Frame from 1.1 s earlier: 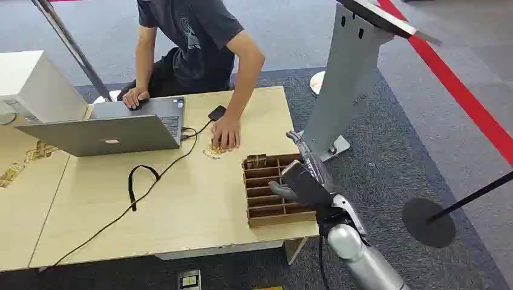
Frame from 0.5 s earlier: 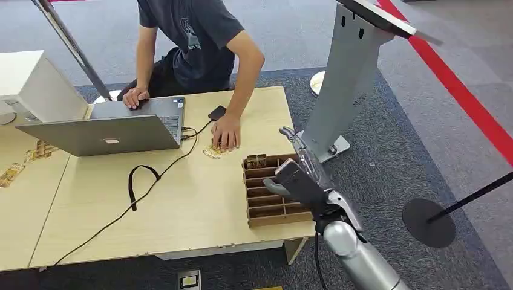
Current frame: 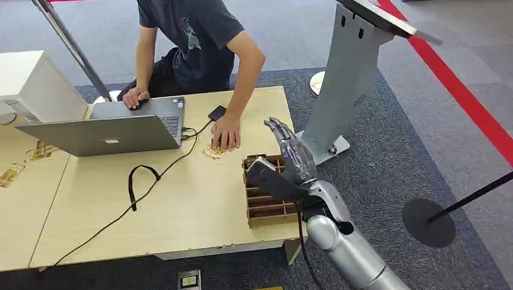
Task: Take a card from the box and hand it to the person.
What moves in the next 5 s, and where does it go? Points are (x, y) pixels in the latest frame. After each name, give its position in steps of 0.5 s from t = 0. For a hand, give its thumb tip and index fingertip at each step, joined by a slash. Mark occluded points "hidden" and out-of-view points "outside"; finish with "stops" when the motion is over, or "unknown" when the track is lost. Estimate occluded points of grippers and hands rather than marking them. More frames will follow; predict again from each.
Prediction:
robot hand: (249, 173)/(265, 122) (247, 170)/(255, 138) (245, 166)/(246, 154) (244, 165)/(245, 144) (241, 166)/(247, 126) (243, 161)/(248, 120) (256, 163)/(256, 130) (259, 159)/(258, 147) stops
human hand on the right: (212, 131)/(216, 147) (212, 131)/(216, 147) (212, 131)/(216, 147) (212, 131)/(215, 148) (212, 131)/(215, 148) (213, 132)/(216, 148) (212, 131)/(217, 148) (212, 131)/(217, 148) (218, 134)/(223, 149) (237, 153)/(243, 160) (241, 154)/(248, 160)

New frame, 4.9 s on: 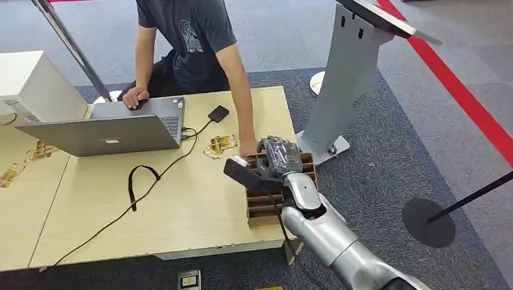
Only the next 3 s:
wooden divided box: (281, 189) (281, 188) (280, 187) (278, 192) (275, 197) stops
gold patterned card: (256, 162) (257, 161) (257, 160) (254, 153) (250, 144) (245, 143) (238, 147)
robot hand: (259, 160)/(258, 151) (257, 159)/(256, 151) (258, 159)/(257, 152) (254, 153)/(254, 146) (250, 146)/(249, 138) (244, 145)/(244, 138) (237, 150)/(237, 142)
human hand on the right: (241, 155)/(248, 160) (241, 153)/(248, 160) (240, 152)/(247, 159) (240, 155)/(247, 162) (241, 159)/(248, 166) (235, 156)/(239, 162) (226, 149)/(222, 154)

